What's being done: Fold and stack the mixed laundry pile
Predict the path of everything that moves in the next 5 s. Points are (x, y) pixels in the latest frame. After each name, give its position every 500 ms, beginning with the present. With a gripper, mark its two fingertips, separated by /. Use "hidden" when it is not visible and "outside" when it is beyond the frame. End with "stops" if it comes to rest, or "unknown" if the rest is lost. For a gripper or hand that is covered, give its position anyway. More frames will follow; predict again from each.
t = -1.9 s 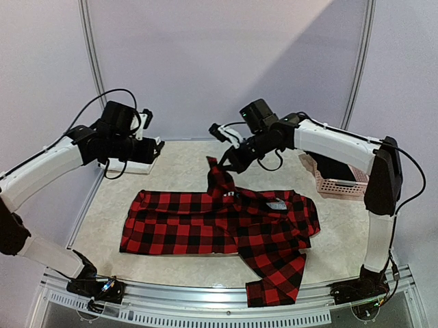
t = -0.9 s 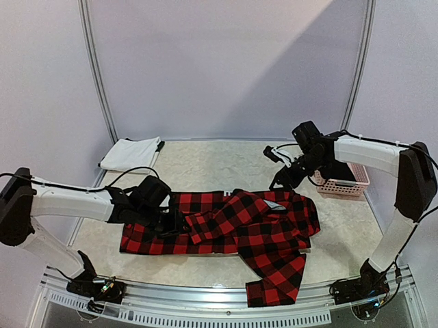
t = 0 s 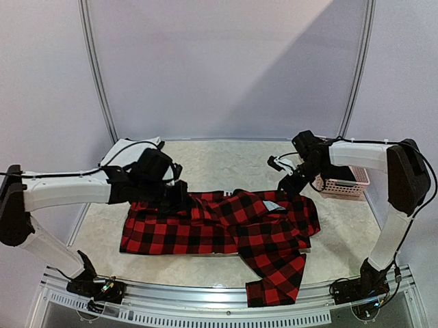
robot's left gripper: (194, 204)/(195, 204) (166, 173)/(166, 173) (154, 156)/(155, 156) (166, 160)/(166, 160) (174, 152)/(174, 152) (177, 143)/(178, 143) (173, 136)/(174, 136) (178, 137)/(184, 132) (173, 152)/(184, 153) (187, 181)/(192, 191) (191, 182)/(192, 187)
robot's right gripper: (277, 196)/(284, 189) (279, 206)/(286, 199) (280, 208)/(287, 200) (280, 210)/(287, 200) (276, 208)/(280, 194) (272, 211)/(273, 209) (280, 211)/(280, 210) (283, 219)/(283, 218) stops

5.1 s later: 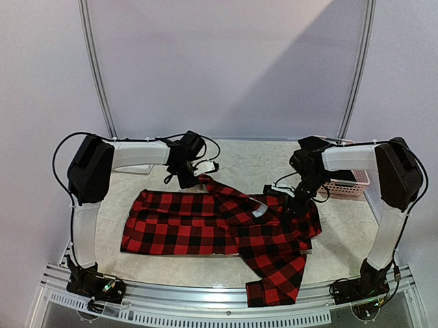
robot's left gripper: (192, 180)/(192, 182) (193, 148)/(193, 149) (195, 166)/(195, 167) (193, 177)/(193, 177) (187, 173)/(190, 168) (172, 165)/(183, 165) (193, 181)/(199, 193) (200, 186)/(206, 197) (200, 179)/(210, 189) (202, 189)/(206, 194) (189, 172)/(189, 172)

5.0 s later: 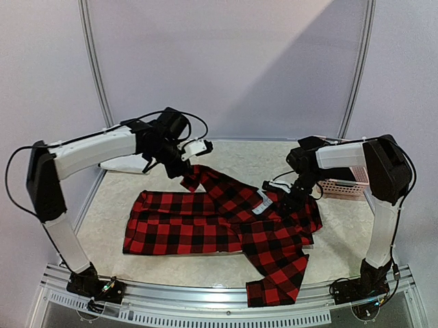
robot's left gripper: (188, 169)/(188, 169) (176, 200)/(176, 200) (177, 182)/(177, 182) (170, 192)/(163, 209) (138, 168)/(158, 173) (159, 204)/(172, 197) (173, 205)/(179, 199) (178, 181)/(178, 181) (169, 174)/(169, 174) (163, 188)/(170, 186) (177, 164)/(187, 164)
robot's right gripper: (281, 215)/(282, 214) (282, 214)/(282, 213) (283, 215)/(284, 213) (284, 217)/(285, 213) (277, 195)/(279, 188) (271, 205)/(274, 199) (271, 205)/(274, 199) (270, 208)/(273, 202) (268, 216)/(271, 210) (268, 216)/(272, 210) (267, 198)/(270, 192)

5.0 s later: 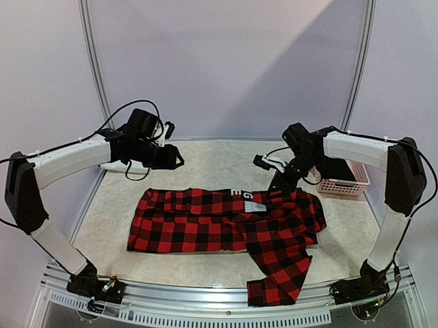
red and black plaid shirt: (235, 228) (235, 228) (237, 227) (238, 226) (239, 226) (239, 226) (239, 226) (239, 223) (238, 219) (233, 212) (233, 212)
robot's left gripper: (174, 164)/(184, 163) (204, 195)/(210, 193) (201, 206)/(207, 205) (195, 190)/(205, 190) (249, 213)/(254, 229) (267, 291)/(263, 305) (288, 298)/(286, 312) (296, 293)/(296, 294) (288, 195)/(288, 195) (259, 143)/(259, 143) (259, 142)/(259, 142)
robot's right gripper: (267, 198)/(270, 191) (264, 212)/(265, 211) (271, 212)/(272, 211) (276, 201)/(278, 198) (303, 182)/(314, 170) (307, 179)/(319, 168) (310, 173)/(323, 161) (310, 173)/(324, 161) (312, 170)/(326, 159) (311, 171)/(324, 160) (306, 181)/(317, 169)

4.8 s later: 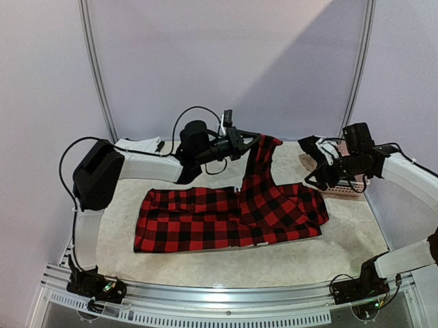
robot's left gripper: (259, 136)/(259, 136) (235, 163)/(236, 161) (193, 207)/(204, 205) (207, 213)/(217, 209) (215, 211)/(219, 208) (217, 197)/(217, 197) (194, 148)/(194, 148) (180, 166)/(180, 166) (166, 181)/(166, 182) (133, 188)/(144, 191) (149, 233)/(161, 231)
robot's right gripper: (306, 180)/(317, 169) (303, 186)/(314, 175) (302, 187)/(313, 176) (302, 189)/(312, 178) (302, 189)/(311, 178) (302, 189)/(311, 178) (298, 199)/(306, 189) (292, 210)/(300, 199) (293, 205)/(301, 193) stops

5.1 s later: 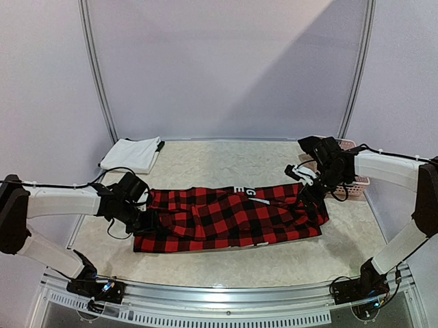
robot's left gripper: (153, 233)/(164, 230) (164, 227)/(168, 226) (156, 207)/(156, 207) (147, 213)/(148, 213) (142, 218)/(152, 217) (166, 205)/(175, 206) (171, 202)/(180, 205) (151, 217)/(164, 218) (147, 232)/(160, 229) (177, 225)/(188, 236) (179, 247)/(181, 253)
robot's right gripper: (295, 207)/(303, 196) (294, 208)/(303, 196) (294, 209)/(302, 198) (294, 210)/(302, 198) (294, 210)/(301, 200) (281, 219)/(284, 213) (289, 208)/(293, 204) (295, 199)/(301, 190) (292, 216)/(297, 204) (290, 224)/(296, 212) (291, 222)/(297, 210)

